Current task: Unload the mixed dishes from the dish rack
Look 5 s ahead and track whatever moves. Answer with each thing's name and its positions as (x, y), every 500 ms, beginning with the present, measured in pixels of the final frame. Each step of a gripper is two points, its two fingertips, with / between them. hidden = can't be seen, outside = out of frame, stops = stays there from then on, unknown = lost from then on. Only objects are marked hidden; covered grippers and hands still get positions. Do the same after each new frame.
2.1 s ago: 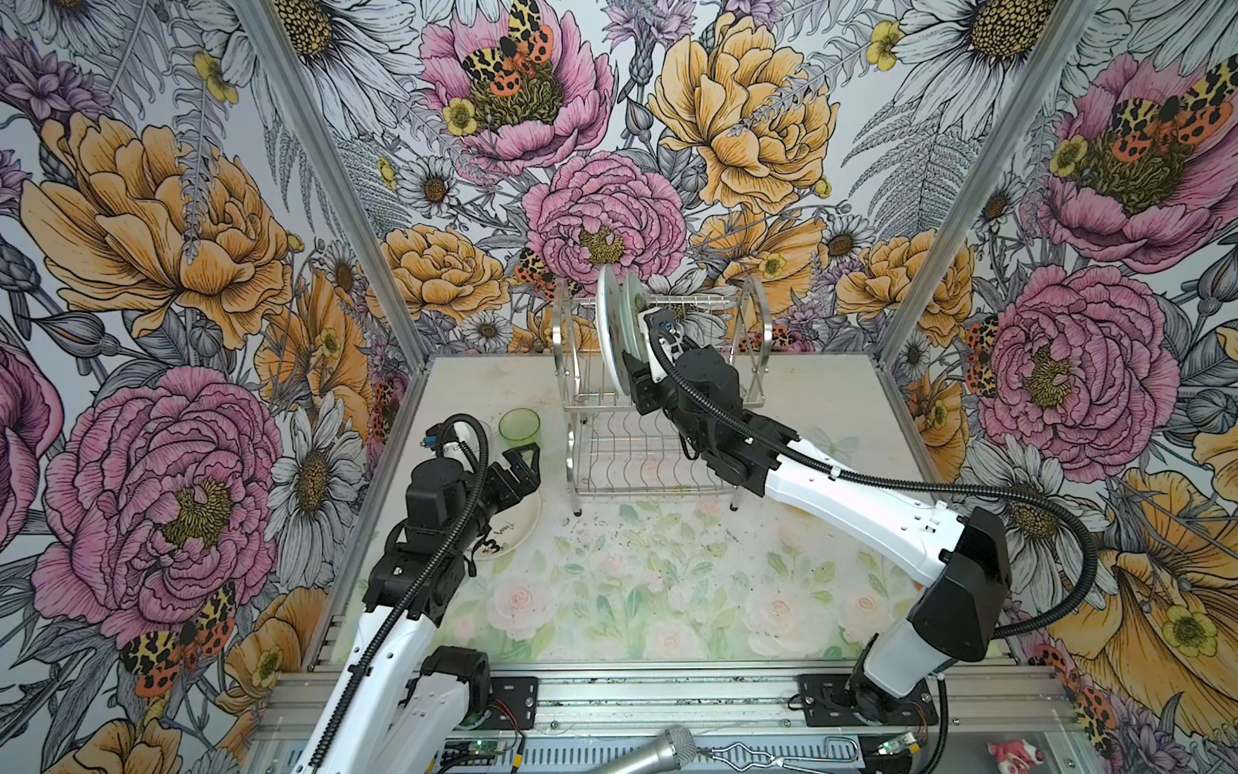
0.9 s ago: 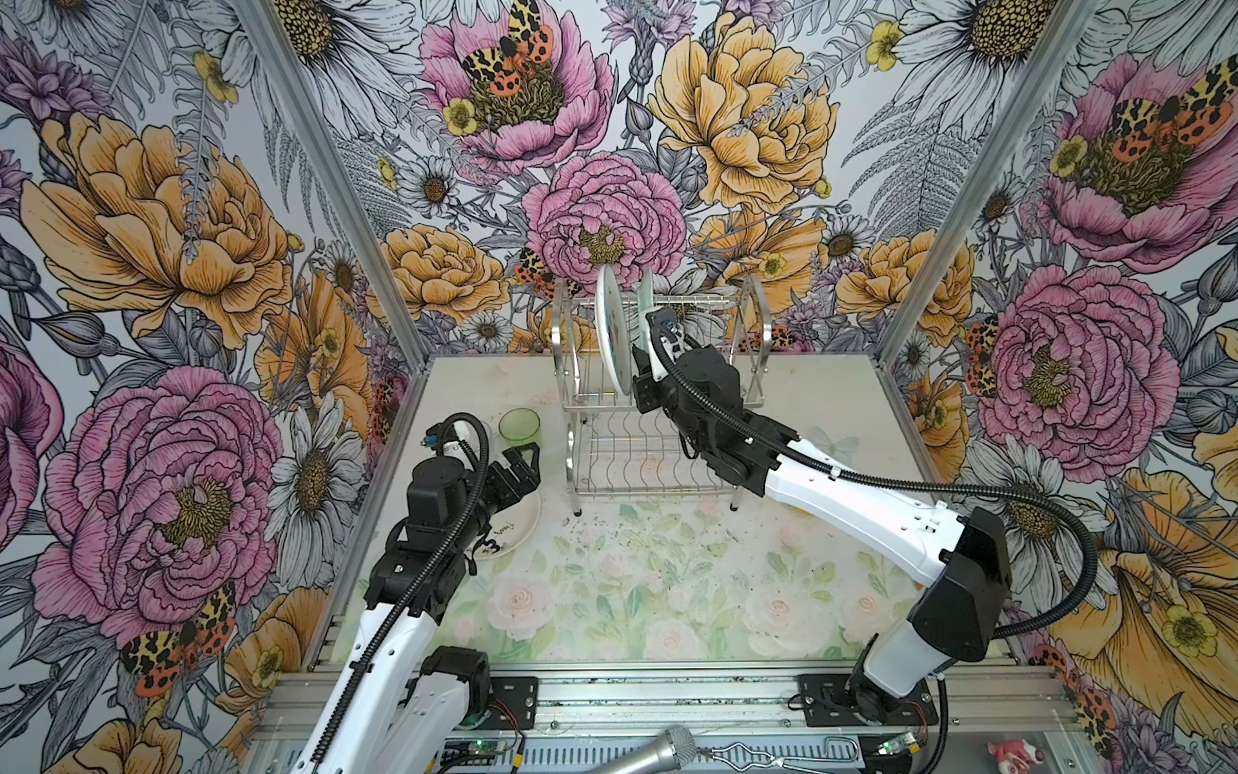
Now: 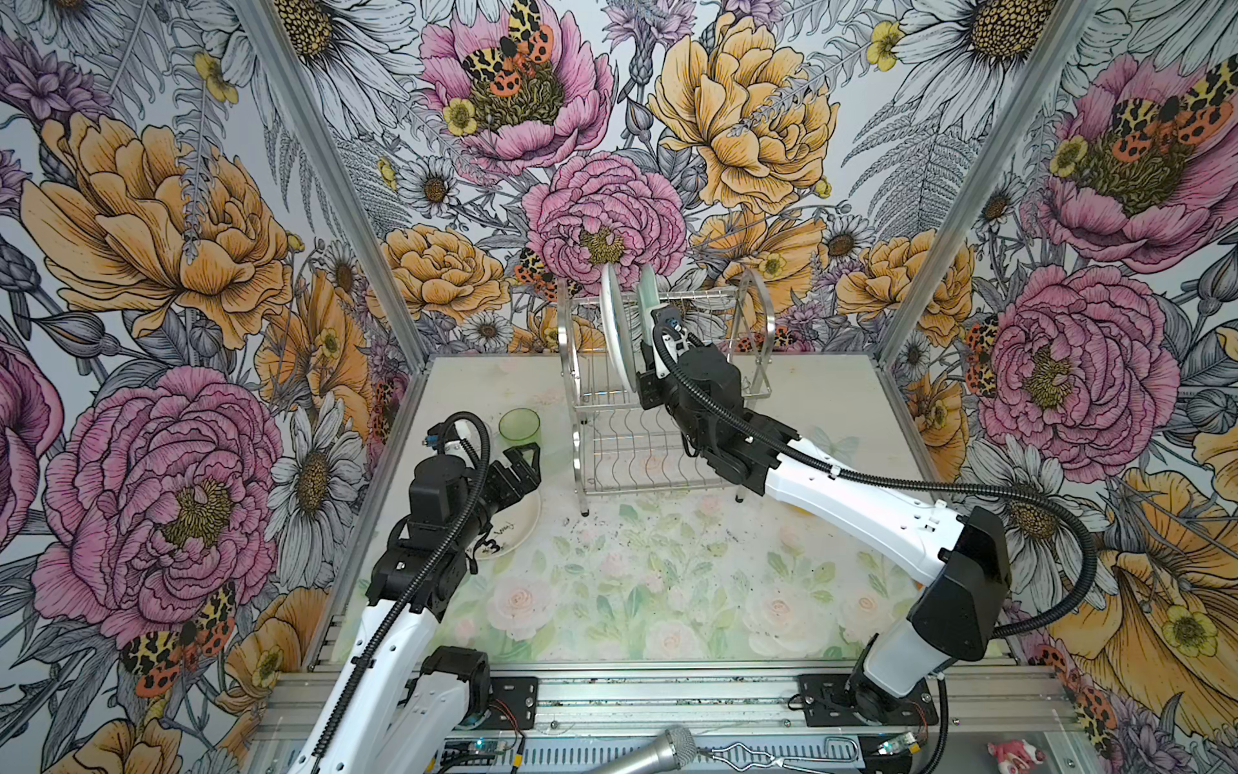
mint green flower plate: (650, 321) (657, 304) (675, 296) (690, 307) (658, 350) (662, 383) (663, 406) (660, 429) (641, 455) (620, 479) (610, 494)
robot's left gripper: (496, 469)/(536, 447) (496, 470)/(536, 447) (496, 472)/(537, 449) (495, 474)/(535, 451) (499, 479)/(539, 457) (506, 481)/(545, 458) (506, 483)/(544, 459) (505, 485)/(543, 460) (503, 487)/(542, 462) (492, 498)/(530, 468) (507, 501)/(538, 468)
robot's right gripper: (646, 343)/(655, 340) (649, 327)/(659, 324) (668, 329)/(678, 325) (682, 349)/(691, 344) (660, 397)/(667, 388) (667, 427)/(674, 418) (675, 443)/(681, 434) (666, 467)/(672, 459) (642, 493)/(648, 485) (625, 512)/(630, 503) (610, 529)/(616, 520)

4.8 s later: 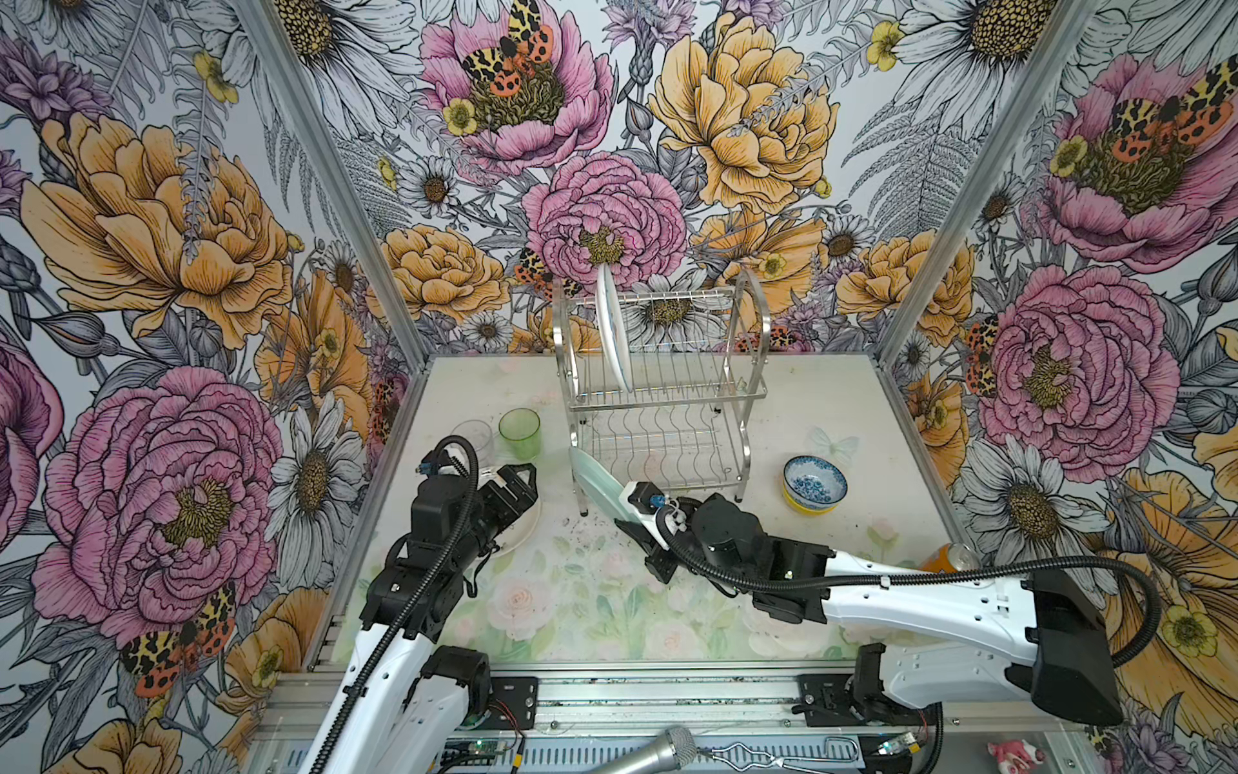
mint green flower plate: (613, 490) (606, 499) (602, 499) (594, 502) (587, 505) (585, 501) (583, 501) (576, 493) (568, 486) (559, 488) (544, 496)
robot's left gripper: (497, 499)/(532, 468) (513, 503)/(541, 469) (530, 504)/(553, 467) (541, 501)/(560, 465) (554, 499)/(572, 464) (561, 493)/(571, 470) (553, 492)/(558, 478) (547, 493)/(550, 482) (538, 490)/(541, 483) (532, 494)/(534, 487) (517, 510)/(519, 503)
robot's right gripper: (617, 523)/(622, 514) (611, 525)/(616, 516) (611, 525)/(617, 516) (593, 534)/(597, 525) (582, 534)/(585, 525) (587, 530)/(590, 521) (584, 531)/(588, 522) (578, 537)/(587, 516) (578, 535)/(601, 497) (619, 490)/(655, 458) (647, 477)/(687, 447)

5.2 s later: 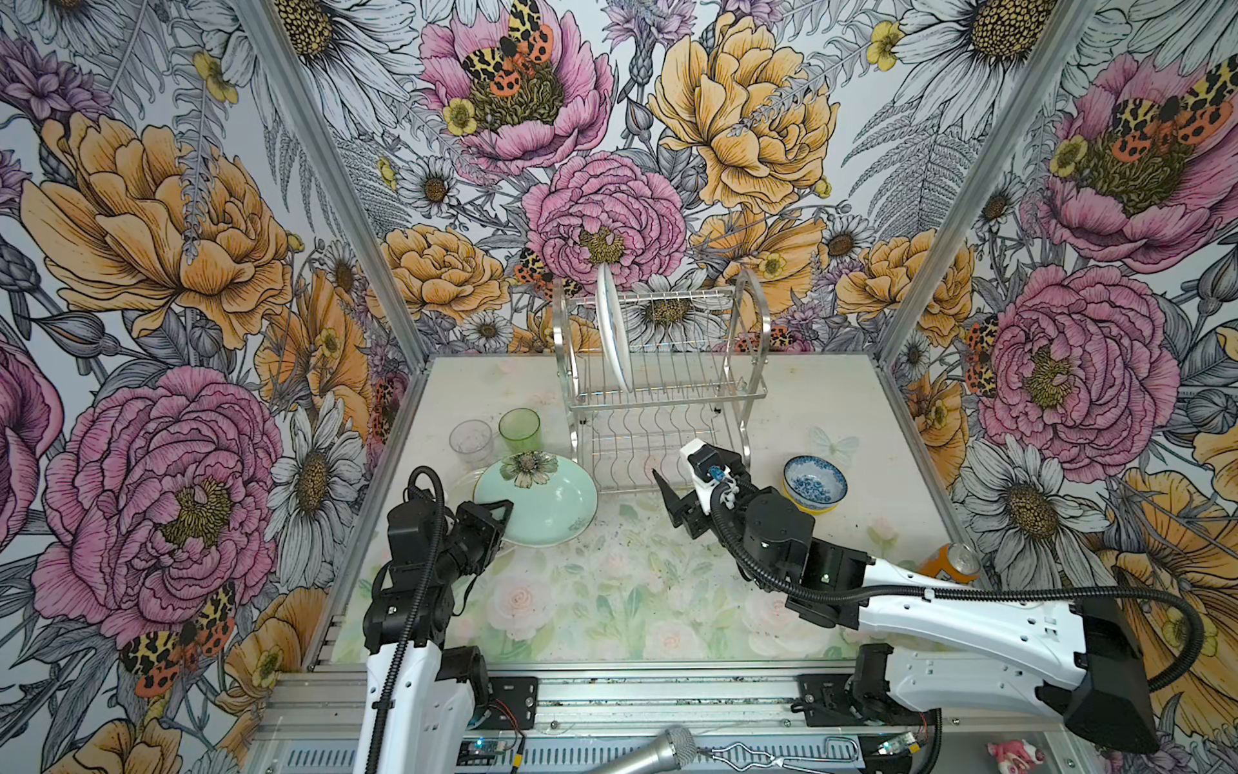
mint green flower plate: (536, 497) (516, 507) (501, 511) (490, 513) stops
robot's left gripper: (508, 510)/(510, 503) (489, 522)/(492, 515) (474, 526)/(477, 519) (464, 535)/(468, 528) (459, 537)/(466, 524) (457, 546)/(469, 522) (449, 551)/(473, 504) (451, 539)/(478, 494) (477, 503)/(515, 469) (497, 490)/(540, 465) (494, 490)/(538, 467)
robot's right gripper: (655, 472)/(697, 444) (681, 472)/(731, 441) (692, 463)/(748, 434) (695, 465)/(750, 436) (703, 463)/(759, 436) (711, 463)/(767, 438) (712, 462)/(768, 437) (704, 468)/(756, 440) (683, 465)/(733, 433) (663, 436)/(711, 407) (634, 407)/(679, 381)

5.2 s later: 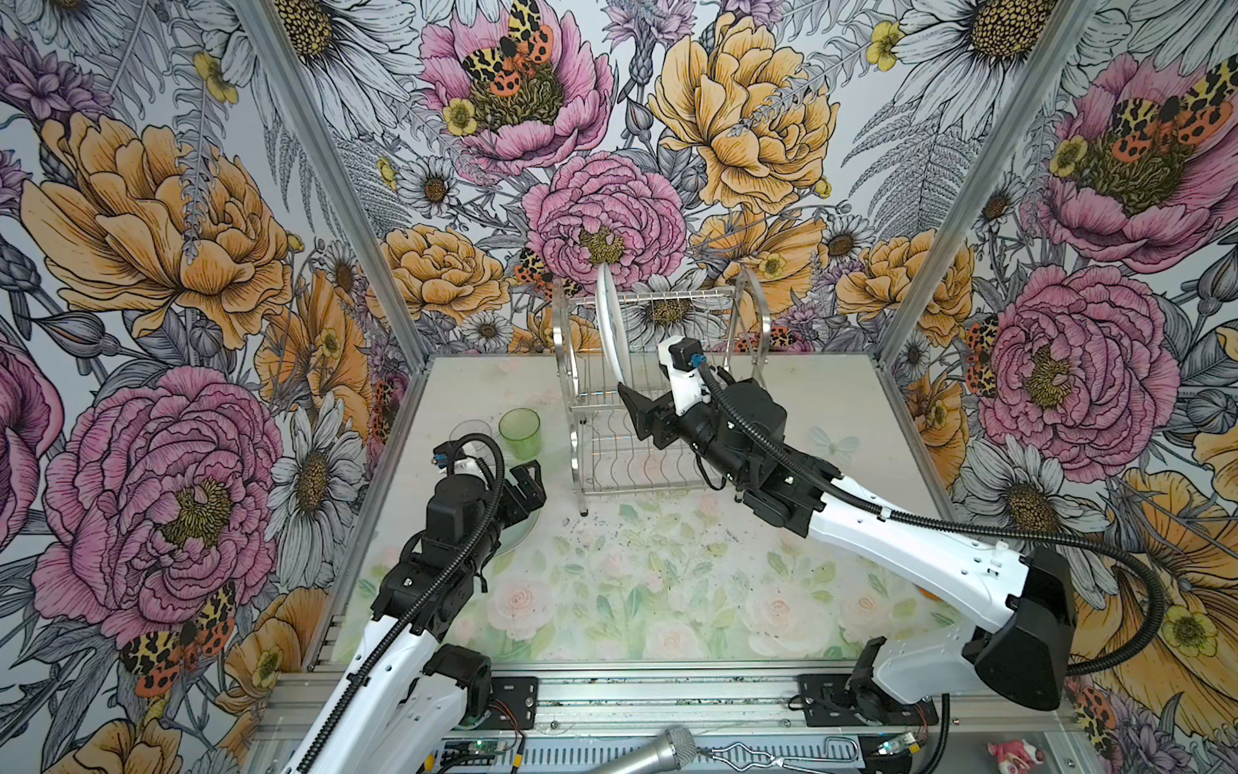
white watermelon plate: (613, 329) (613, 329) (613, 329) (615, 326) (617, 323) (619, 320) (622, 317) (627, 310) (641, 293) (662, 288) (658, 317)
robot's right gripper: (621, 387)/(661, 364) (596, 370)/(632, 349) (592, 363)/(619, 347) (599, 357)/(611, 350) (608, 352)/(614, 348) (612, 343)/(620, 340) (622, 338)/(630, 335) (622, 337)/(629, 334) (635, 315)/(643, 312) (669, 317)/(677, 313) (660, 362)/(667, 357)

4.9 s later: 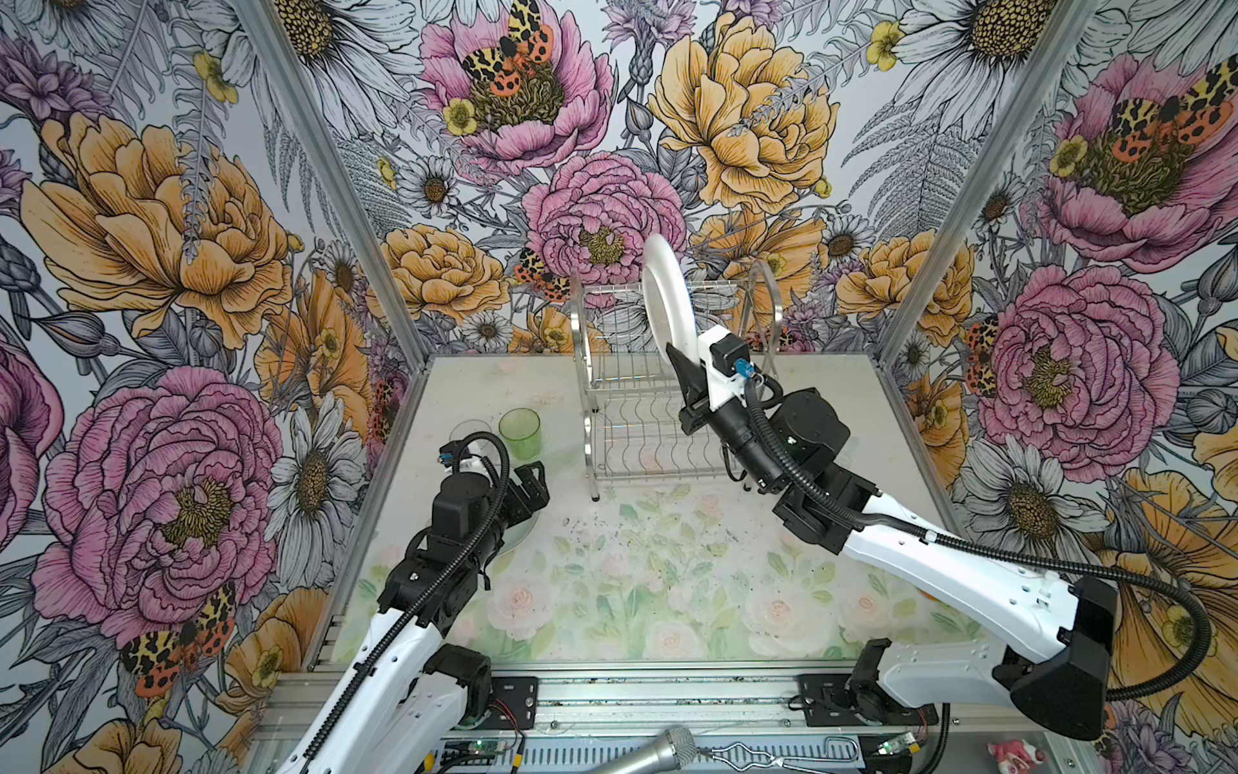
white watermelon plate: (669, 306) (626, 349) (616, 371) (612, 396) (609, 434) (619, 452) (613, 468) (614, 475) (602, 482) stops
robot's left gripper: (497, 487)/(541, 466) (496, 489)/(540, 467) (496, 489)/(540, 467) (495, 489)/(539, 467) (495, 491)/(539, 468) (499, 496)/(539, 469) (527, 489)/(559, 461) (542, 480)/(567, 450) (550, 475)/(572, 447) (558, 476)/(572, 457) (559, 474)/(566, 464)
robot's right gripper: (669, 347)/(676, 342) (634, 392)/(641, 386) (626, 411)/(632, 405) (624, 434)/(629, 427) (621, 466)/(625, 459) (627, 482)/(632, 476) (620, 500)/(624, 494) (614, 511)/(618, 504) (595, 516)/(598, 509) stops

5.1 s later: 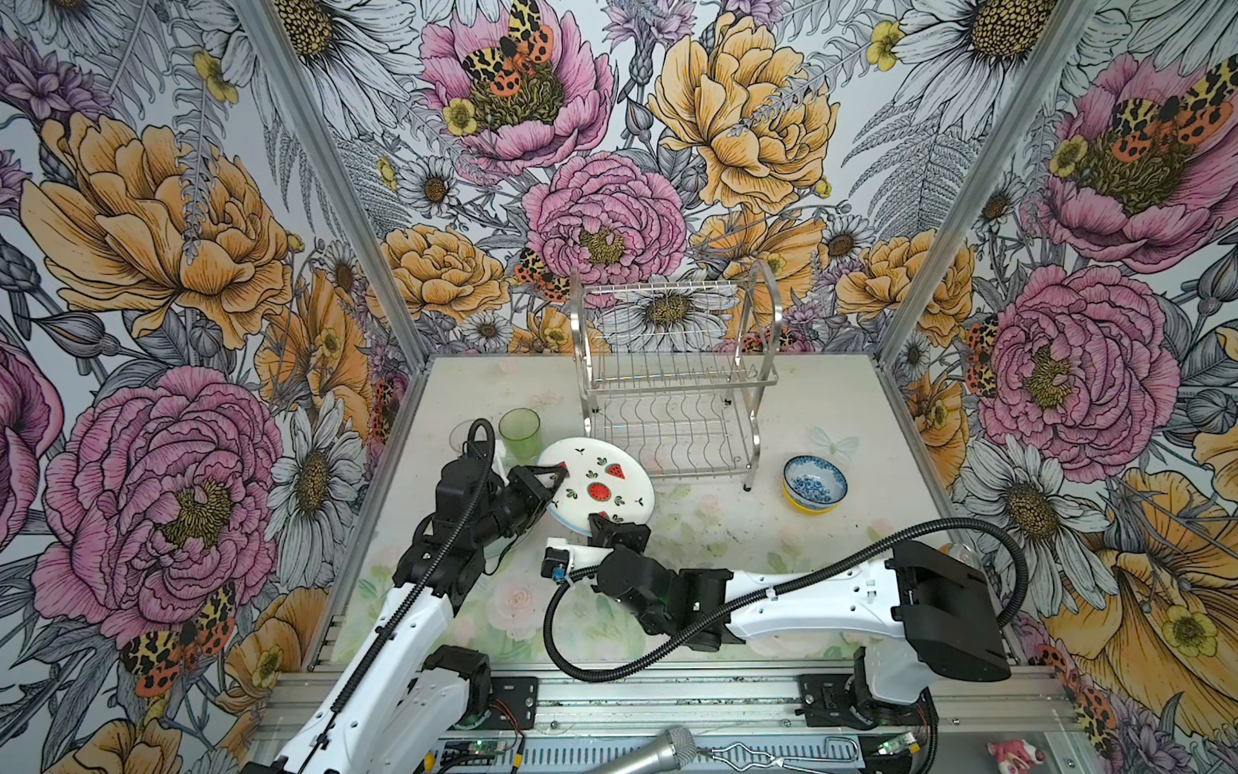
white watermelon plate: (594, 486) (592, 480) (579, 486) (550, 496) (516, 504) (498, 511) (489, 512) stops
robot's left gripper: (559, 478)/(564, 469) (553, 478)/(555, 474) (544, 483)/(546, 480) (509, 500)/(511, 496) (477, 513)/(480, 508) (464, 527)/(467, 522) (453, 521)/(456, 516) (449, 538)/(462, 516) (444, 552)/(473, 508) (445, 541)/(478, 498) (435, 504)/(475, 468)
robot's right gripper: (591, 521)/(593, 515) (583, 529)/(602, 491) (610, 498)/(650, 456) (669, 446)/(721, 415) (708, 444)/(761, 421) (724, 455)/(777, 434) (724, 459)/(775, 438) (726, 459)/(778, 437) (727, 461)/(778, 440) (736, 456)/(790, 439) (792, 441)/(853, 448)

